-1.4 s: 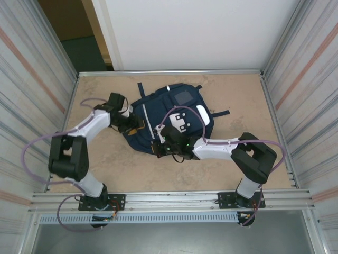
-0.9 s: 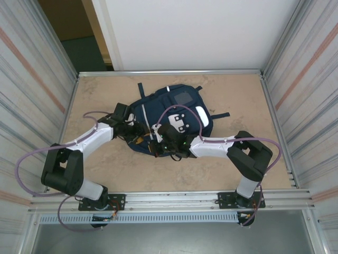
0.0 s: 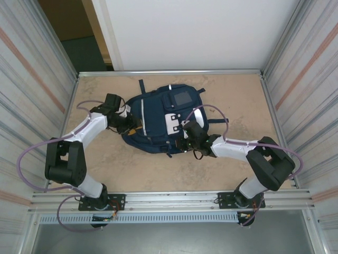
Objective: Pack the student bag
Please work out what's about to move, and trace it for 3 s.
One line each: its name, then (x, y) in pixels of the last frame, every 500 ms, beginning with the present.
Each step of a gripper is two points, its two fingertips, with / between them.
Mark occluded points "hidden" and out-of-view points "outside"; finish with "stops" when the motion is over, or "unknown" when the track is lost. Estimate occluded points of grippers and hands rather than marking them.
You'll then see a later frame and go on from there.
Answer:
robot's left gripper: (132, 130)/(138, 127) (112, 111)/(132, 114) (101, 122)/(120, 127) (101, 121)/(120, 125) (103, 119)/(120, 123) stops
robot's right gripper: (178, 140)/(179, 139) (198, 121)/(217, 119) (237, 131)/(256, 138) (232, 128)/(250, 132) (230, 118)/(248, 122) (228, 115)/(245, 118) (228, 115)/(245, 118)

